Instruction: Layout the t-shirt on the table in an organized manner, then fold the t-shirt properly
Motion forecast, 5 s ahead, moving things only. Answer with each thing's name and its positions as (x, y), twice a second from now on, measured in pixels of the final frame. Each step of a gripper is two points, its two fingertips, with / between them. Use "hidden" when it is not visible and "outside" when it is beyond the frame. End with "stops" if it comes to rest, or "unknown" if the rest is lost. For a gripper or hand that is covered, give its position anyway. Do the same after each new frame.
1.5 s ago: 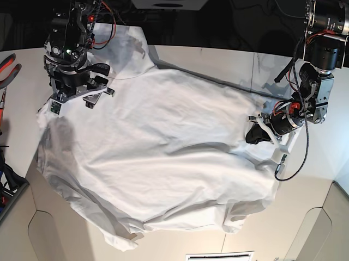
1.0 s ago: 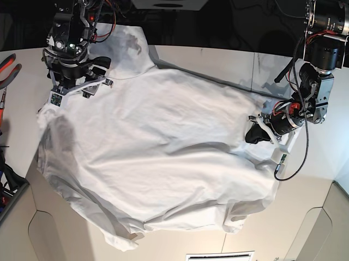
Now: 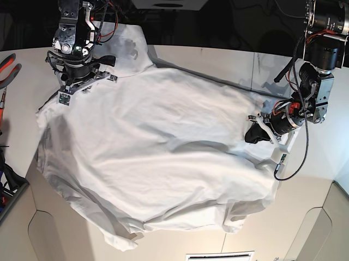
robot's right gripper: (81, 89)/(80, 88) (66, 88)/(64, 87) (62, 80)/(52, 79) (57, 74)/(40, 73) (46, 78)/(30, 76) (39, 72)/(21, 71) (20, 102)/(5, 95) (70, 102)/(56, 95) (24, 102)/(18, 96) (25, 97)/(18, 90) (35, 79)/(31, 71)

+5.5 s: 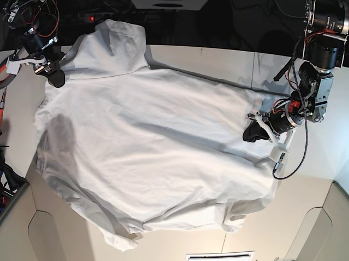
white t-shirt: (150, 142) (151, 142) (151, 141) (151, 140) (151, 136) (152, 132) (152, 126) (151, 126) (146, 141) (145, 150) (145, 151)
robot's left gripper: (242, 122)/(242, 122) (250, 130)/(242, 127) (308, 123)/(298, 123) (311, 99)/(301, 102) (298, 100)/(297, 101) (304, 91)/(304, 91) (306, 75)/(306, 75) (307, 76)/(306, 76) (306, 123)/(306, 124) (304, 138)/(303, 138) (299, 141)/(299, 141)
robot's right gripper: (57, 84)/(53, 75) (58, 79)/(57, 79) (58, 78)/(58, 78) (58, 78)/(58, 77) (62, 77)/(61, 76) (45, 70)/(44, 70) (43, 66)/(42, 65) (38, 62)/(38, 62) (51, 111)/(50, 110) (44, 126)/(43, 125) (42, 126)/(41, 125)

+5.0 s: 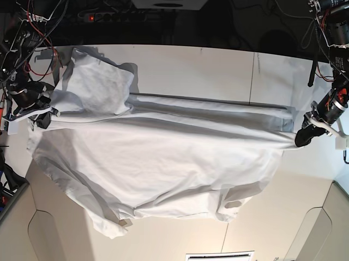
robot's left gripper: (299, 141)/(299, 141) (302, 138)/(293, 140) (302, 138)/(293, 141) (302, 138)/(294, 141) (302, 138)/(294, 141) (303, 137)/(294, 140) (302, 137)/(294, 140) (299, 137)/(291, 140) (295, 136)/(286, 139) (294, 134)/(285, 137) (293, 133)/(285, 136)
robot's right gripper: (42, 126)/(41, 125) (43, 134)/(32, 128) (33, 150)/(33, 150) (25, 106)/(25, 106) (35, 118)/(35, 118) (34, 145)/(33, 145) (22, 111)/(22, 111) (47, 82)/(39, 77) (79, 79)/(73, 75) (83, 116)/(82, 116) (103, 174)/(98, 174)

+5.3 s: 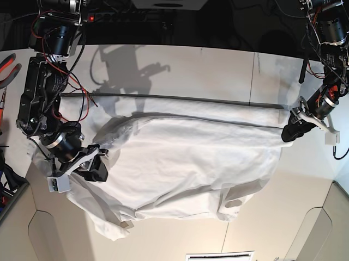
white t-shirt: (147, 156) (147, 156) (147, 156) (147, 156) (147, 156) (147, 156) (147, 156) (147, 155) (151, 150) (158, 142) (160, 140)
robot's left gripper: (293, 133)/(285, 136) (293, 133)/(284, 136) (293, 133)/(285, 136) (292, 129)/(284, 132) (297, 145)/(296, 145) (271, 139)/(271, 139) (269, 134)/(268, 133) (266, 129)/(265, 129) (275, 114)/(275, 114) (291, 95)/(290, 95) (290, 87)/(290, 87)
robot's right gripper: (102, 178)/(94, 177) (52, 173)/(52, 173) (62, 145)/(62, 145) (149, 174)/(148, 174) (90, 173)/(90, 173) (61, 130)/(61, 130) (52, 130)/(52, 130) (33, 121)/(33, 121) (38, 102)/(38, 102) (40, 83)/(39, 83) (42, 82)/(42, 82)

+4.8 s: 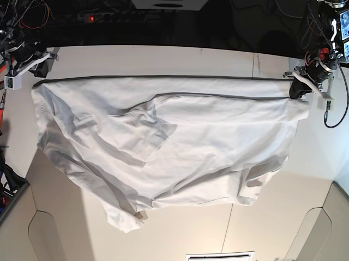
white t-shirt: (160, 140) (160, 140) (160, 139) (161, 131) (162, 122) (162, 117) stops
robot's left gripper: (290, 87)/(290, 87) (290, 88)/(290, 88) (290, 88)/(290, 88) (292, 84)/(291, 84) (292, 77)/(291, 77) (296, 74)/(295, 74) (323, 90)/(320, 91) (316, 141)/(311, 143) (243, 151)/(241, 151) (238, 121)/(238, 121) (240, 118)/(240, 118)
robot's right gripper: (41, 75)/(41, 75) (31, 127)/(31, 127) (53, 111)/(53, 111) (51, 93)/(51, 93) (49, 81)/(49, 81) (50, 86)/(50, 86) (37, 115)/(37, 115) (45, 166)/(45, 166) (113, 160)/(113, 160) (110, 172)/(110, 172) (73, 170)/(73, 170)

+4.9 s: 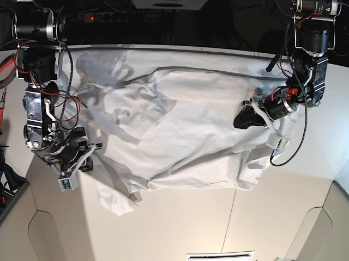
robot's left gripper: (239, 118)/(239, 118) (241, 118)/(241, 118) (241, 118)/(241, 118) (242, 118)/(241, 118) (250, 115)/(249, 115) (249, 115)/(249, 115) (248, 113)/(248, 113) (248, 111)/(247, 110) (247, 115)/(246, 115) (241, 150)/(233, 145) (246, 167)/(246, 167)
robot's right gripper: (89, 168)/(89, 168) (32, 175)/(32, 175) (113, 189)/(113, 189) (110, 177)/(110, 177) (40, 179)/(40, 179) (95, 203)/(95, 203) (127, 182)/(127, 182) (33, 209)/(33, 209) (59, 220)/(59, 220) (120, 173)/(120, 173) (187, 140)/(187, 140)

